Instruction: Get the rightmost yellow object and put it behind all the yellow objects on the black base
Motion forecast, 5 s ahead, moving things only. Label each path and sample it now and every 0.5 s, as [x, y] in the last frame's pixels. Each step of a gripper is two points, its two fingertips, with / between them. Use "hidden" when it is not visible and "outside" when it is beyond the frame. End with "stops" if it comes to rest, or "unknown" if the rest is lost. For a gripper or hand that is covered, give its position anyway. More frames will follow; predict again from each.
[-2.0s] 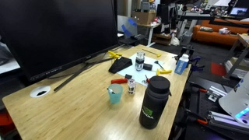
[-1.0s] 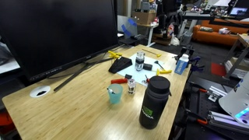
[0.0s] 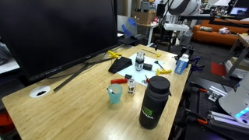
gripper: [168, 51]/[157, 50] [168, 52]/[156, 51] [172, 60]/[161, 60] [171, 65]/[160, 65] [170, 68]/[159, 68] [170, 68]/[160, 68] [171, 68]/[161, 68] [171, 68]/[161, 69] [167, 69]/[162, 69] [165, 69]/[164, 69] [167, 70]/[166, 70]

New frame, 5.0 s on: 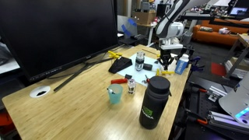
yellow T-handle hex key: [167, 71] [173, 62] [184, 45] [189, 26] [193, 10] [187, 12] [181, 11] [165, 11] [147, 14] [140, 15] [137, 18]
gripper: [167, 70]/[166, 70] [172, 62]/[171, 62] [179, 49]/[178, 48] [186, 29]/[185, 28] [182, 18]/[181, 17] [180, 20]/[179, 19] [175, 19]/[174, 17] [158, 16]/[157, 15] [143, 19]/[142, 18] [137, 21]/[136, 20] [137, 21]/[136, 20]

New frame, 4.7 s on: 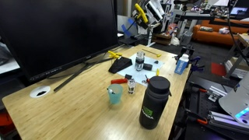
yellow T-handle hex key: [140, 16] [136, 19] [133, 21] [129, 24] [124, 31] [123, 34] [123, 37] [122, 40] [121, 43] [120, 46] [119, 48]
gripper: [137, 21]/[136, 20] [137, 21]/[136, 20] [134, 26]/[133, 25] [128, 28]/[127, 28] [123, 34]/[122, 34] [123, 39]/[122, 39] [122, 41]/[122, 40] [122, 43]/[121, 42] [120, 47]/[120, 46] [120, 50]/[119, 49] [119, 51]/[118, 50]

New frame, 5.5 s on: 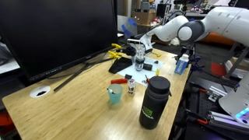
yellow T-handle hex key: [116, 49] [117, 48] [117, 48] [117, 48] [117, 48] [117, 48] [118, 48] [118, 49] [119, 49] [121, 52] [121, 52]
gripper: [118, 52]/[117, 52] [119, 51]/[118, 51] [118, 52]/[117, 52] [118, 52]/[117, 51] [118, 50]/[117, 50] [118, 51]/[117, 51] [118, 53]/[118, 53] [119, 53]/[118, 52] [120, 53]/[119, 52] [121, 53]/[119, 53] [124, 53]/[118, 51]

